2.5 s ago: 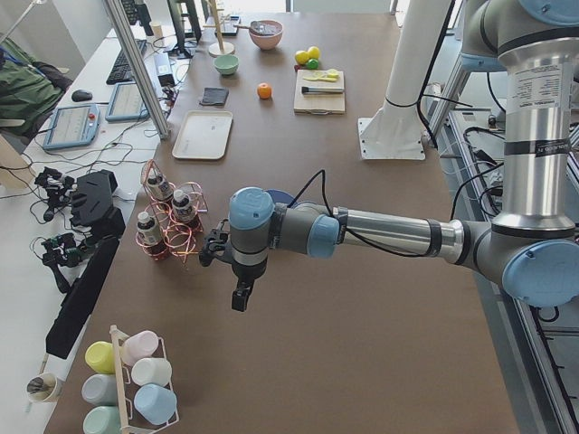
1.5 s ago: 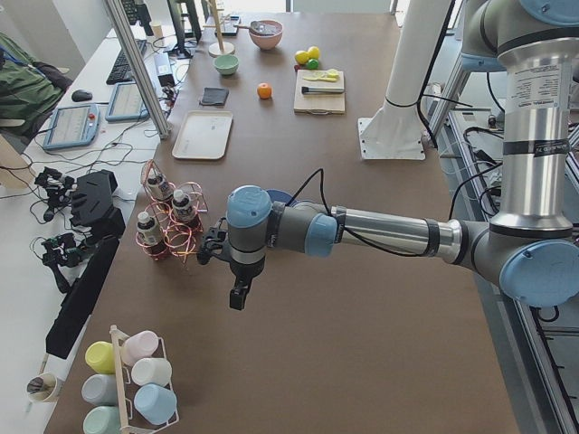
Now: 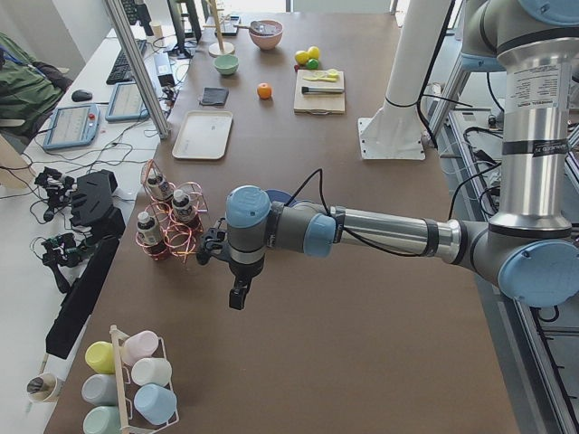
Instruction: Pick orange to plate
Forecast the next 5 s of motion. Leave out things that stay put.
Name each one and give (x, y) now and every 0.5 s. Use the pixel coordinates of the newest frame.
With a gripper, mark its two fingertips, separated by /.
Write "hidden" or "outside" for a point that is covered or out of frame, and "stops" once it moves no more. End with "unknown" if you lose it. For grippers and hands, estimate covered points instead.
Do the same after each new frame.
robot's left gripper: (240, 306)/(252, 276) (240, 306)/(252, 276) (240, 304)/(252, 275) (240, 303)/(252, 273) (234, 293)/(248, 265) (223, 265)/(242, 242) (213, 252)/(230, 229) (223, 240)/(235, 216) (229, 234)/(239, 209) stops
robot's right gripper: (288, 2)/outside (288, 2)/outside (288, 2)/outside (288, 3)/outside (284, 3)/outside (278, 8)/(279, 2) (275, 14)/(275, 8) (269, 21)/(270, 15) (263, 42)/(266, 35) (263, 68)/(266, 61) (265, 85)/(267, 76)

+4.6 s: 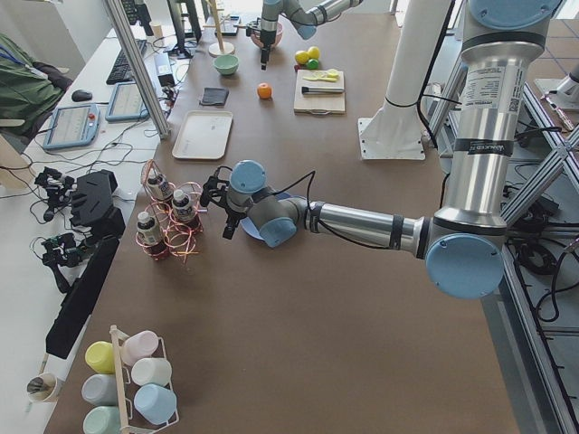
blue plate: (271, 215) (271, 215) (271, 215) (271, 215) (272, 213) (271, 202) (268, 181) (267, 160) (273, 141) (280, 129) (286, 126)
robot's left gripper: (229, 234)/(238, 209) (230, 238)/(239, 214) (244, 245)/(253, 222) (263, 245)/(270, 222) (266, 245)/(272, 225) (267, 234)/(268, 232) (263, 217)/(263, 216) (259, 179)/(260, 178) (268, 157)/(268, 156) (280, 150)/(280, 149) (285, 146)/(285, 145)
robot's right gripper: (264, 73)/(267, 65) (265, 87)/(267, 78) (264, 91)/(266, 81) (264, 91)/(266, 81) (263, 91)/(266, 81) (263, 91)/(265, 81) (261, 90)/(264, 81) (261, 95)/(264, 86) (263, 99)/(266, 89) stops

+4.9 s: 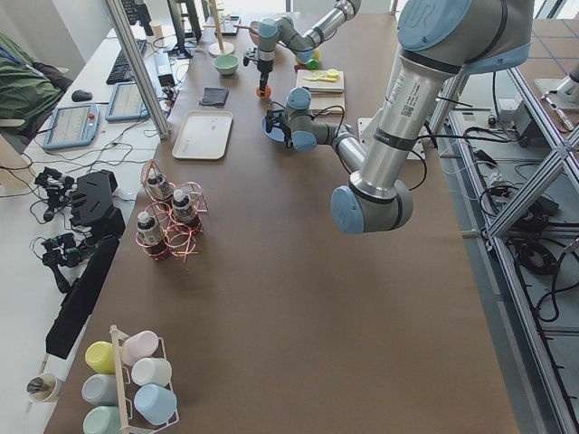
orange: (263, 91) (268, 92) (272, 93) (276, 99) (278, 111) (280, 122) (279, 125) stops
robot's left gripper: (286, 146)/(286, 145) (280, 149)/(280, 148) (272, 157)/(273, 141) (254, 165)/(262, 149) (238, 170)/(248, 151) (230, 181)/(242, 162) (226, 183)/(238, 162) (225, 207)/(241, 188) (239, 257)/(257, 236) (246, 289)/(264, 265) (249, 302)/(266, 277)
robot's right gripper: (263, 99)/(265, 91) (262, 96)/(264, 88) (267, 95)/(270, 88) (280, 111)/(282, 104) (281, 126)/(283, 118) (278, 130)/(281, 121) (276, 136)/(280, 124) (275, 127)/(280, 117) (267, 95)/(273, 85) (269, 49)/(271, 40) (286, 14)/(285, 6)

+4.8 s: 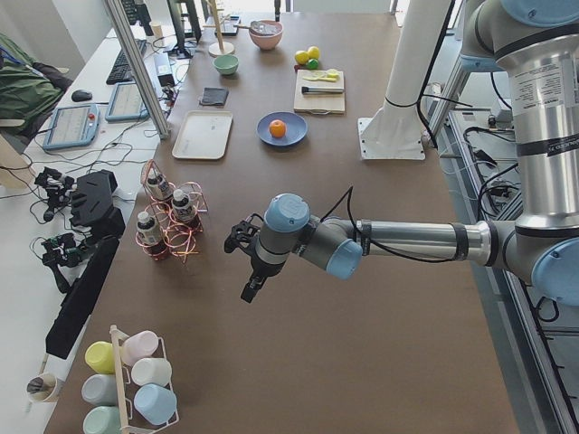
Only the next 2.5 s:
robot's left gripper: (248, 298)/(265, 273) (251, 308)/(267, 282) (258, 321)/(272, 293) (262, 323)/(273, 292) (258, 311)/(268, 280) (256, 310)/(266, 279)
robot's right gripper: (277, 27)/(278, 19) (293, 5)/outside (300, 3)/outside (297, 3)/outside stops

